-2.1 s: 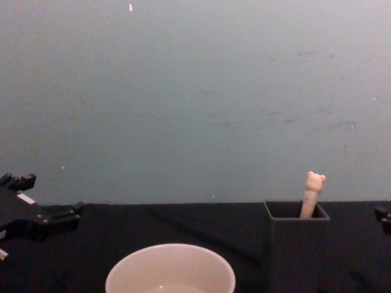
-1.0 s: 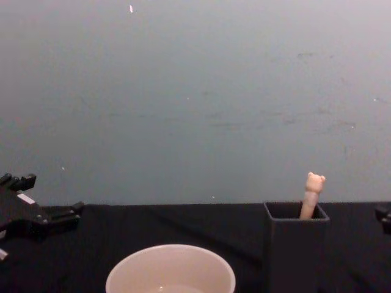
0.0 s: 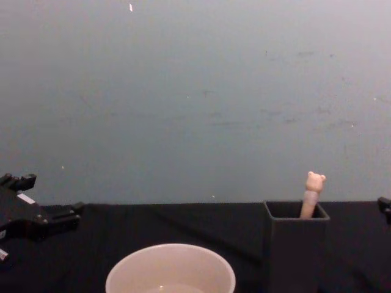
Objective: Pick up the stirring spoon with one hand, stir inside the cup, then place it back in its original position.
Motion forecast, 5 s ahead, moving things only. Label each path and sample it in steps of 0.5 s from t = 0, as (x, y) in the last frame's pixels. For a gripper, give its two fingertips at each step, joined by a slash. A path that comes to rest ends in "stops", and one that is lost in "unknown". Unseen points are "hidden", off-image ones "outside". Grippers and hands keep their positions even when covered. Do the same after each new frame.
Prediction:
robot's right gripper: (385, 204)/outside (378, 214)/outside (353, 231)/(386, 202) (324, 209)/(358, 187) (303, 196)/(337, 179) (294, 192)/(328, 177) (295, 195)/(328, 180) (294, 199)/(326, 184) (294, 198)/(326, 184) (298, 195)/(320, 185) (308, 192)/(315, 189)

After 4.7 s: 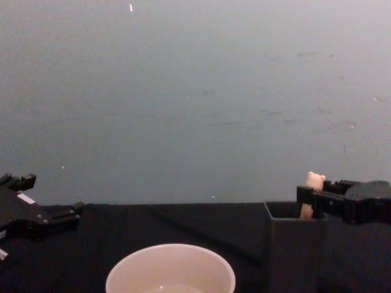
spoon with pink bear handle: (302, 236) (303, 236) (304, 235) (306, 220) (310, 186) (298, 164) (283, 147) (250, 164) (212, 206) (180, 238) (155, 247)
robot's right gripper: (302, 194)/(318, 187) (308, 192)/(315, 189) (307, 193)/(314, 190) (310, 177)/(318, 174) (320, 136)/(327, 135) (330, 97)/(336, 97) (311, 76)/(317, 77) (260, 112)/(266, 111) (217, 150)/(224, 147) (180, 187)/(188, 181) (154, 199)/(162, 193)

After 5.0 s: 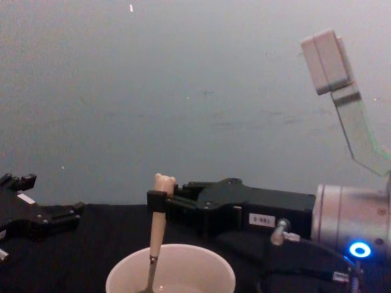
spoon with pink bear handle: (155, 247) (177, 235) (199, 223) (203, 255) (166, 266) (179, 264) (191, 263) (203, 262) (199, 252) (194, 241) (190, 231)
robot's right gripper: (154, 199)/(162, 193) (156, 180)/(165, 175) (193, 173)/(200, 169) (201, 204)/(208, 198) (162, 214)/(170, 207) (157, 185)/(166, 180) (196, 179)/(204, 175) (201, 212)/(208, 206) (168, 217)/(177, 211) (155, 196)/(164, 191) (184, 184)/(192, 180)

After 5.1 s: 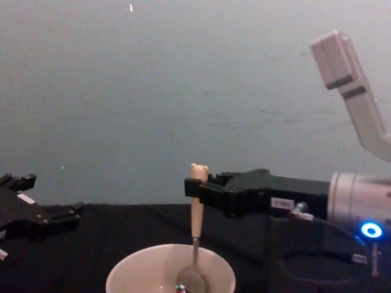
spoon with pink bear handle: (196, 233) (204, 249) (186, 237) (195, 215) (215, 178) (249, 140) (291, 124) (316, 133) (313, 165) (306, 197) (303, 218)
robot's right gripper: (190, 186)/(199, 182) (200, 197)/(207, 193) (183, 184)/(191, 181) (193, 164)/(201, 162) (216, 126)/(225, 126) (260, 78)/(267, 81) (305, 67)/(312, 70) (330, 81)/(336, 83) (320, 116)/(327, 117) (312, 150)/(319, 151) (307, 173)/(314, 172)

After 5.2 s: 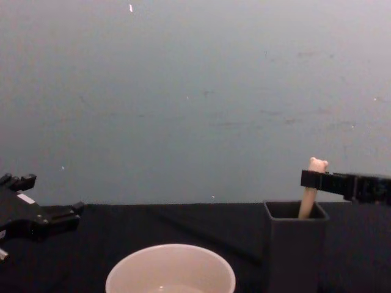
spoon with pink bear handle: (302, 224) (303, 228) (304, 231) stops
robot's right gripper: (307, 178)/(314, 178) (308, 185)/(315, 184) (308, 185)/(315, 184) (302, 184)/(317, 183) (295, 184)/(324, 183) (322, 114)/(359, 120) (343, 186)/(390, 178) (343, 214)/(390, 204) stops

